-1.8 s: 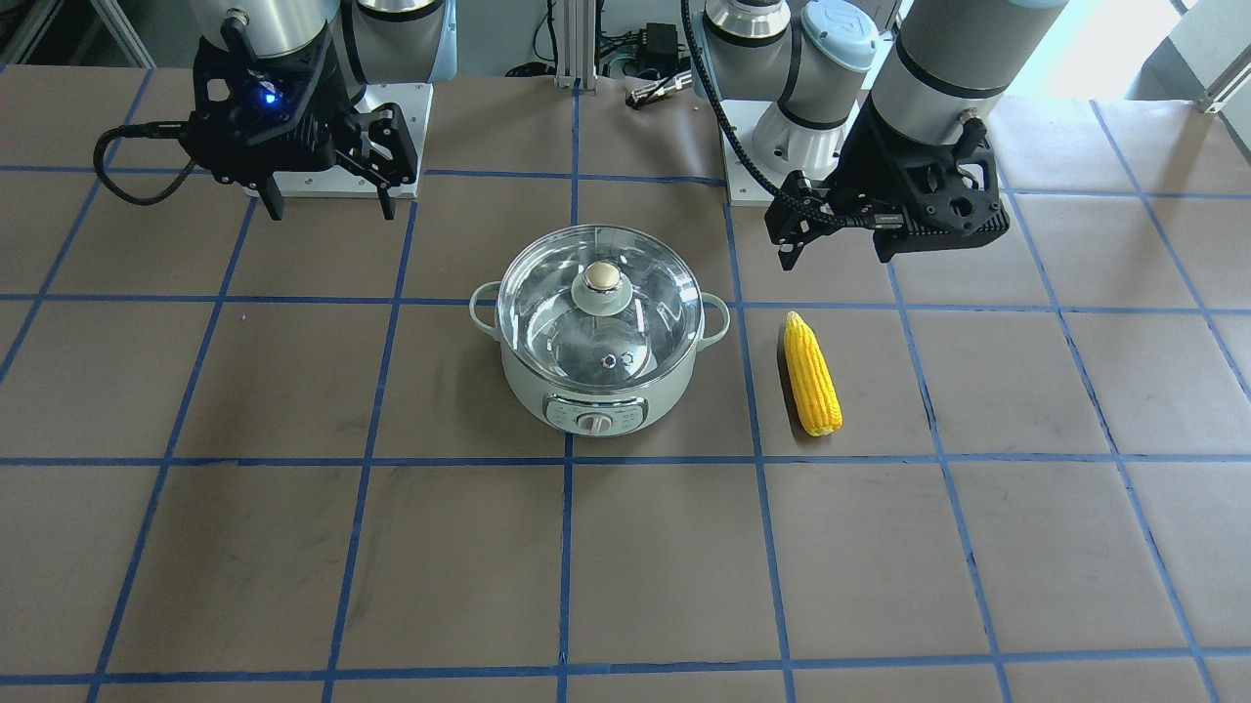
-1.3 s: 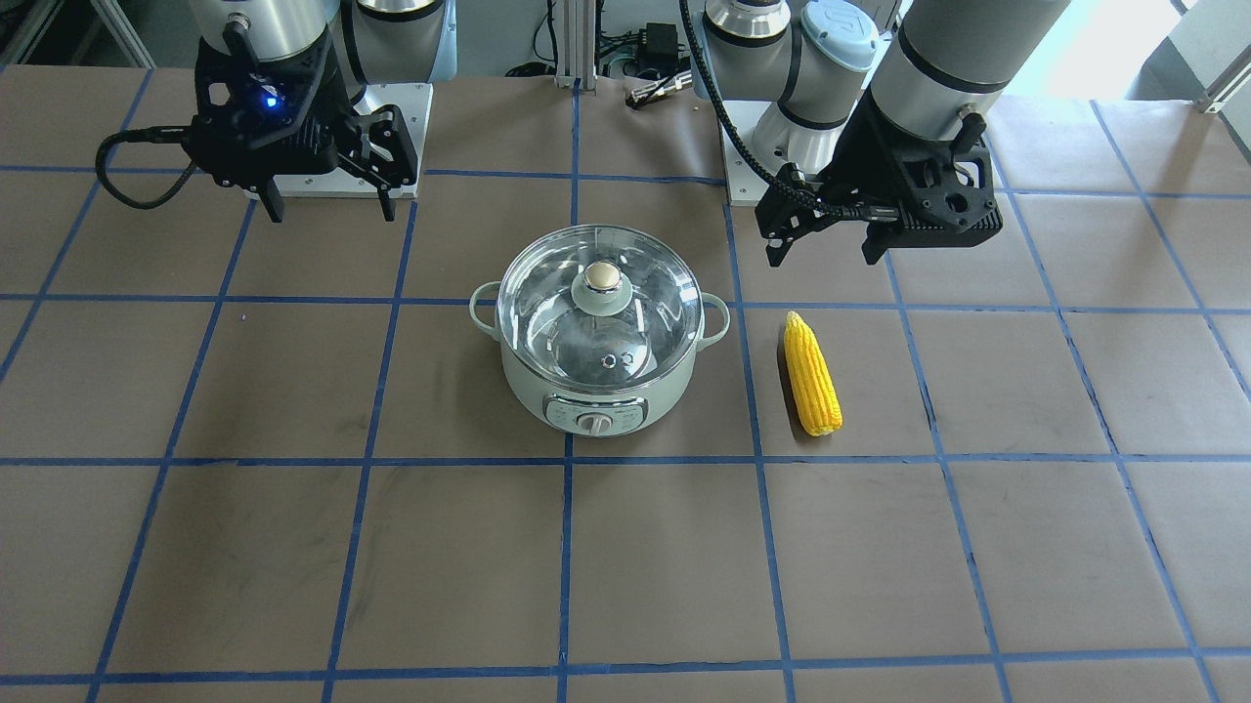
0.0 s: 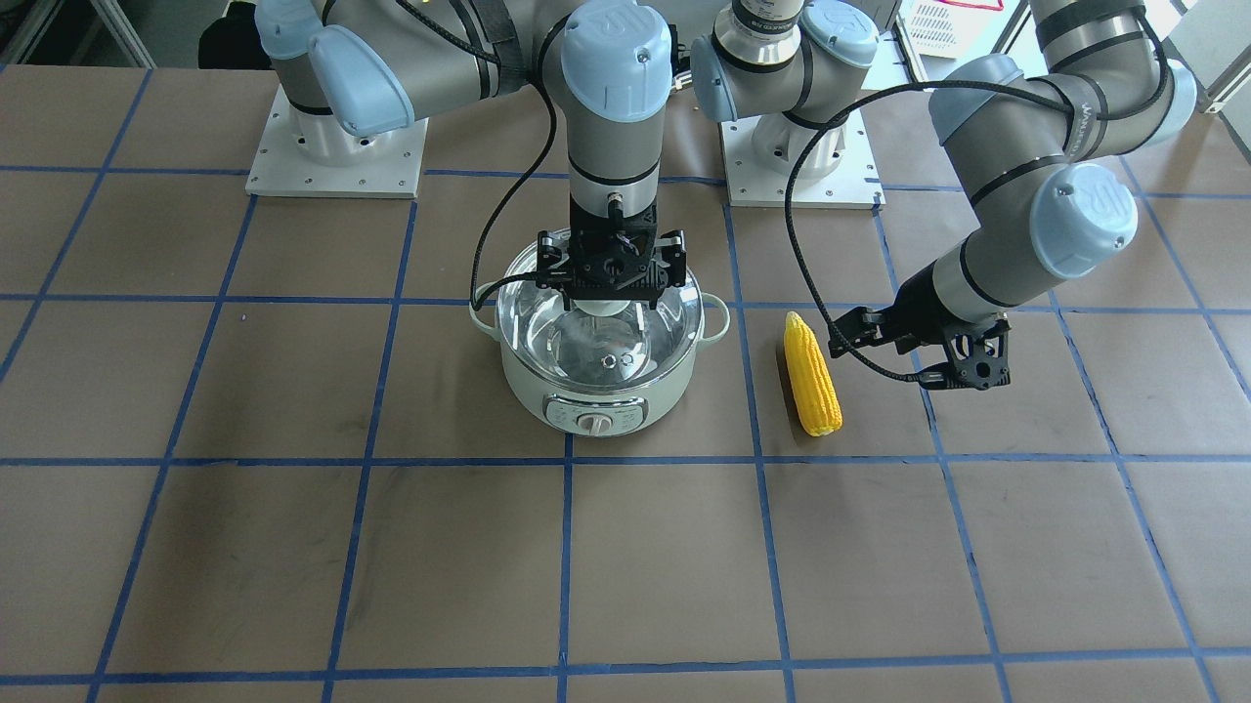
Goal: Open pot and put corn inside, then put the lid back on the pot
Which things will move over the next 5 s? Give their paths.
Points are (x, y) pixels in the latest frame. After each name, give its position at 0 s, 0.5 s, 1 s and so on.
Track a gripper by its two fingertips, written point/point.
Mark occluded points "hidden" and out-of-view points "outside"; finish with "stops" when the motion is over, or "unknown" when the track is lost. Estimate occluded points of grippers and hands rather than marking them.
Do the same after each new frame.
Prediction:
glass pot lid: (600, 303) (600, 303) (600, 303) (599, 301) (587, 296) (486, 282) (386, 269) (371, 260) stops
yellow corn cob: (811, 373) (811, 373) (811, 373) (812, 373) (814, 369) (802, 346) (789, 323) (716, 322) (645, 322) (613, 311) (611, 305)
robot's left gripper: (896, 346)/(835, 350) (876, 374)/(820, 380) (850, 383)/(800, 388) (836, 382)/(793, 389) (823, 382)/(803, 388) (819, 367)/(797, 371) (804, 336)/(777, 337) (694, 338)/(665, 337) (653, 338)/(626, 338) (624, 322)/(597, 322) (621, 314)/(595, 314)
robot's right gripper: (648, 312)/(569, 311) (638, 306)/(563, 301) (632, 304)/(570, 300) (622, 306)/(581, 303) (616, 279)/(573, 277) (505, 271)/(456, 270) (398, 255)/(346, 253) (390, 245)/(338, 242) stops

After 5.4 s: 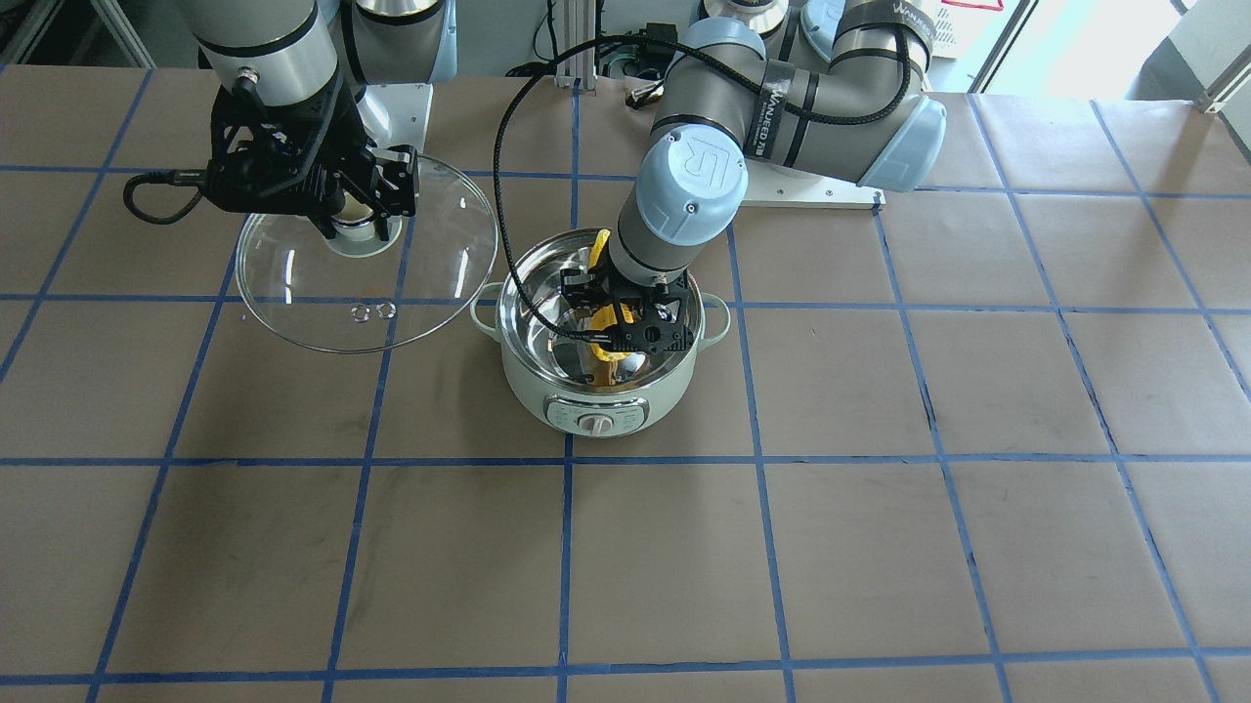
glass pot lid: (368, 254) (368, 254) (405, 260) (476, 272) (547, 284) (582, 292) (593, 298) stops
yellow corn cob: (610, 301) (618, 321) (622, 330) stops
robot's left gripper: (622, 311)/(596, 311) (638, 308)/(582, 314) (649, 302)/(578, 309) (743, 275)/(660, 270) (998, 221)/(906, 230) (1015, 236)/(919, 246) (1001, 253)/(905, 263) (991, 261)/(896, 270) (987, 263)/(892, 273) (976, 265)/(883, 273) (974, 265)/(881, 273)
robot's right gripper: (388, 241)/(337, 238) (387, 240)/(335, 238) (395, 241)/(344, 238) (483, 252)/(434, 250) (568, 269)/(522, 266) (609, 291)/(567, 286) (623, 293)/(582, 287) (623, 296)/(583, 291) (623, 301)/(583, 296) stops

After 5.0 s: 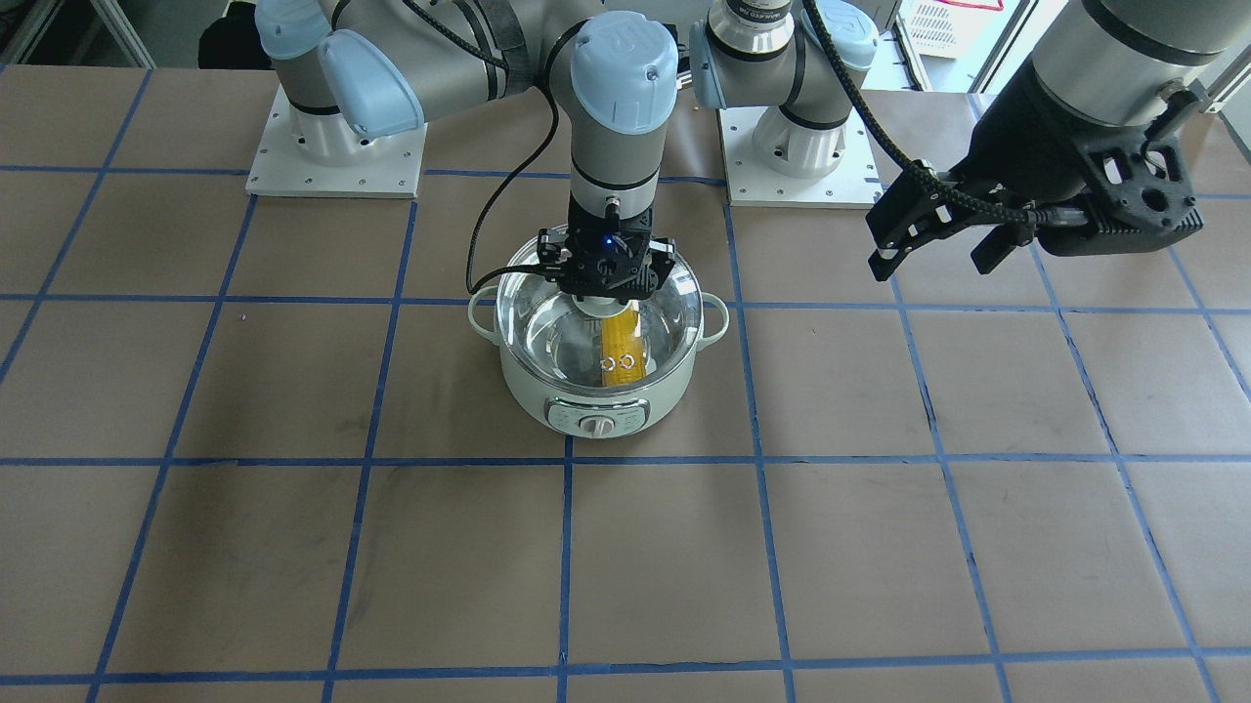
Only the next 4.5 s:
robot's right gripper: (621, 307)/(581, 303) (620, 307)/(580, 304) (620, 308)/(580, 305) (618, 307)/(578, 304) (628, 305)/(568, 301) (609, 280)/(527, 273) (421, 246)/(323, 238) (346, 229)/(243, 225) (357, 221)/(254, 221) (356, 215)/(253, 215)

